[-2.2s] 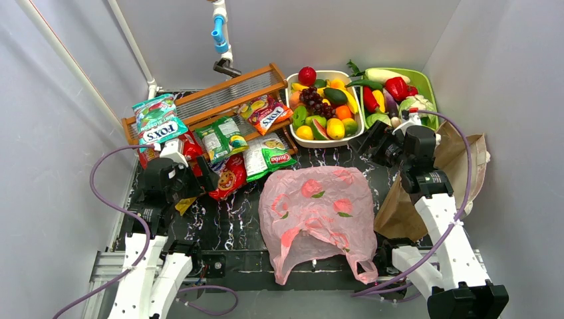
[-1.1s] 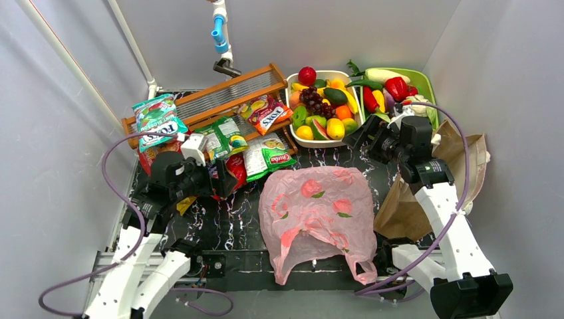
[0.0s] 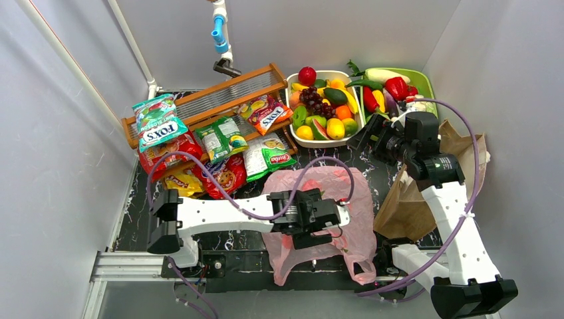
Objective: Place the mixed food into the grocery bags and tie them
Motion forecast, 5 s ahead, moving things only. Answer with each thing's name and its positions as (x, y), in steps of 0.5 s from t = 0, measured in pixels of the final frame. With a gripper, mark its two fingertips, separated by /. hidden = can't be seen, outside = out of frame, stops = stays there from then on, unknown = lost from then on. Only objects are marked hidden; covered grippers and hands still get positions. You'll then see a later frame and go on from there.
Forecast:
pink plastic bag: (317, 218) (317, 218) (318, 218) (320, 217) (315, 214) (316, 203) (315, 203) (311, 204) (307, 211) (306, 216) (305, 218)
robot's left gripper: (300, 207)/(305, 236) (304, 209)/(307, 238) (304, 220)/(304, 220) (305, 212)/(305, 212) (297, 203)/(297, 203) (305, 191)/(305, 191) (307, 189)/(307, 189) (303, 192)/(303, 192) (294, 190)/(312, 202) (306, 199)/(323, 218) (312, 200)/(312, 200)
robot's right gripper: (349, 139)/(369, 150) (350, 139)/(371, 151) (350, 143)/(372, 153) (351, 142)/(373, 152) (351, 143)/(372, 153) (341, 176)/(357, 172) (328, 195)/(347, 187) (335, 193)/(341, 190) (328, 193)/(329, 192) (330, 194)/(330, 193) (335, 198)/(335, 198)

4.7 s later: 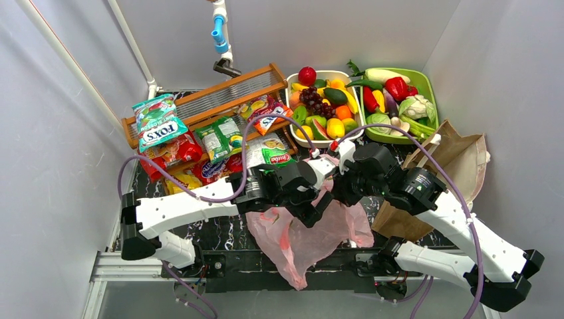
pink plastic bag: (306, 218) (305, 218) (303, 219) (298, 219) (293, 219) (289, 218) (285, 219) stops
robot's left gripper: (306, 199)/(323, 217) (312, 201)/(312, 201) (304, 204)/(304, 204) (294, 199)/(294, 199) (281, 201)/(281, 201) (277, 197)/(277, 197) (266, 199)/(266, 199) stops
robot's right gripper: (330, 194)/(330, 193) (334, 198)/(335, 198) (326, 193)/(326, 193) (320, 196)/(335, 185) (324, 176)/(348, 165) (322, 144)/(350, 145) (318, 132)/(340, 133) (322, 126)/(346, 127) (326, 130)/(349, 133) (327, 128)/(347, 132) (329, 130)/(341, 133)

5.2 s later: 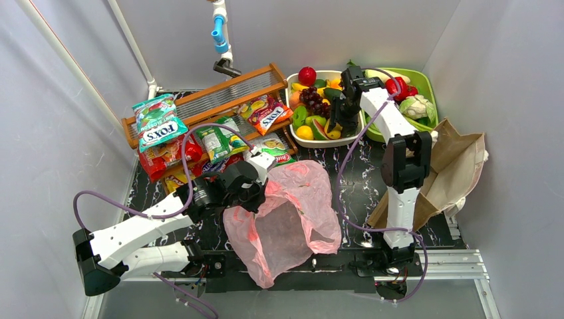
pink plastic bag: (283, 220) (288, 214) (301, 206) (306, 202) (311, 197) (310, 196) (316, 191) (315, 195) (311, 204) (310, 210) (309, 217)
yellow mango: (333, 129) (334, 113) (341, 115) (342, 139) (337, 172) (338, 181) (332, 182) (306, 208) (304, 213) hidden hidden
robot's left gripper: (268, 198)/(268, 198) (279, 190)/(279, 190) (292, 182)/(292, 182) (299, 176)/(299, 176) (304, 171)/(304, 171) (305, 171)/(305, 171) (305, 172)/(305, 172) (298, 179)/(298, 179) (283, 202)/(283, 202) (286, 209)/(286, 209) (295, 204)/(295, 204)
robot's right gripper: (329, 130)/(341, 133) (331, 117)/(343, 120) (340, 122)/(352, 125) (345, 153)/(354, 153) (339, 184)/(347, 184) (339, 188)/(349, 190) (332, 182)/(348, 185) (332, 170)/(349, 173) (331, 146)/(351, 149) (323, 128)/(345, 133) (315, 119)/(336, 122)

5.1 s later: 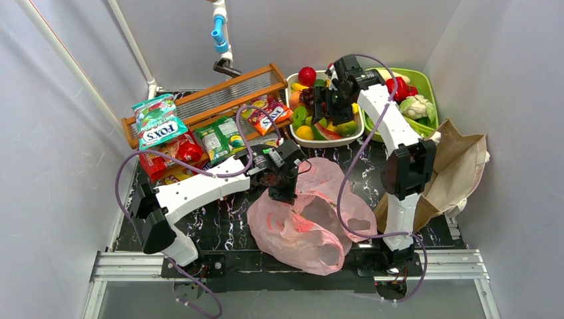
robot's left gripper: (296, 203)/(296, 203) (298, 203)/(298, 203) (299, 203)/(299, 203) (299, 203)/(299, 203) (298, 204)/(298, 204) (297, 205)/(297, 205) (295, 206)/(295, 206) (296, 206)/(296, 206) (295, 205)/(295, 205) (301, 197)/(301, 197) (306, 185)/(306, 185)
robot's right gripper: (313, 122)/(333, 124) (315, 127)/(335, 130) (313, 128)/(333, 131) (318, 128)/(323, 129) (318, 127)/(322, 128) (313, 125)/(332, 128) (314, 125)/(330, 126) (319, 121)/(325, 122) (318, 112)/(325, 113) (319, 107)/(325, 108) (328, 110)/(334, 110)

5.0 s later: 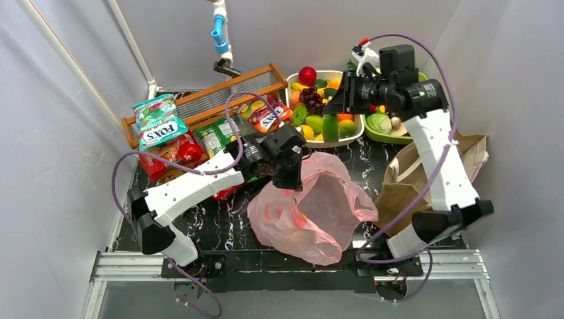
watermelon slice: (330, 127) (335, 144) (333, 166) (327, 184) (321, 202) (318, 210) (316, 218) (316, 213) stops
robot's left gripper: (304, 189)/(304, 189) (307, 178)/(307, 178) (304, 175)/(304, 175) (304, 174)/(304, 174) (303, 173)/(303, 173) (298, 183)/(298, 183) (286, 204)/(286, 204) (288, 204)/(288, 204) (291, 202)/(291, 202) stops
robot's right gripper: (325, 108)/(331, 109) (332, 129)/(337, 128) (329, 153)/(332, 152) (318, 161)/(322, 159) (308, 172)/(324, 163) (306, 158)/(324, 149) (305, 136)/(326, 131) (306, 116)/(330, 116) (311, 106)/(331, 107) (313, 105)/(326, 106) (313, 103)/(323, 104)

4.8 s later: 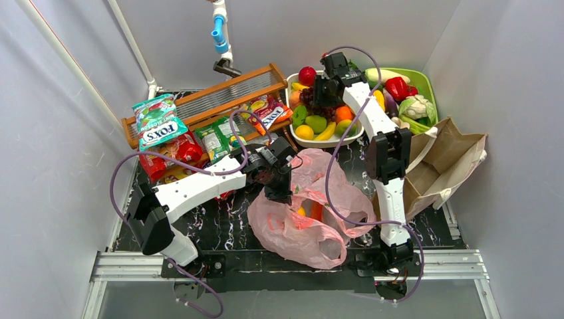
pink plastic bag: (309, 211) (309, 211) (309, 211) (309, 211) (310, 210) (310, 205) (310, 203) (310, 201) (310, 198) stops
bunch of purple grapes: (317, 105) (317, 105) (317, 105) (317, 105) (327, 101) (332, 99) (333, 125) (335, 157) (332, 174) (333, 185) (333, 188)
robot's left gripper: (293, 203)/(293, 203) (293, 204)/(293, 204) (293, 204)/(293, 204) (293, 204)/(293, 204) (295, 200)/(295, 200) (297, 195)/(297, 195) (300, 187)/(300, 187) (305, 179)/(305, 179) (309, 172)/(309, 172) (312, 168)/(312, 168) (312, 166)/(312, 166)
robot's right gripper: (314, 104)/(323, 105) (315, 102)/(322, 103) (315, 104)/(321, 105) (318, 105)/(318, 105) (325, 81)/(325, 81) (329, 79)/(329, 79) (343, 83)/(343, 83) (349, 130)/(349, 130) (345, 149)/(345, 149) (339, 162)/(339, 162) (336, 172)/(336, 172)

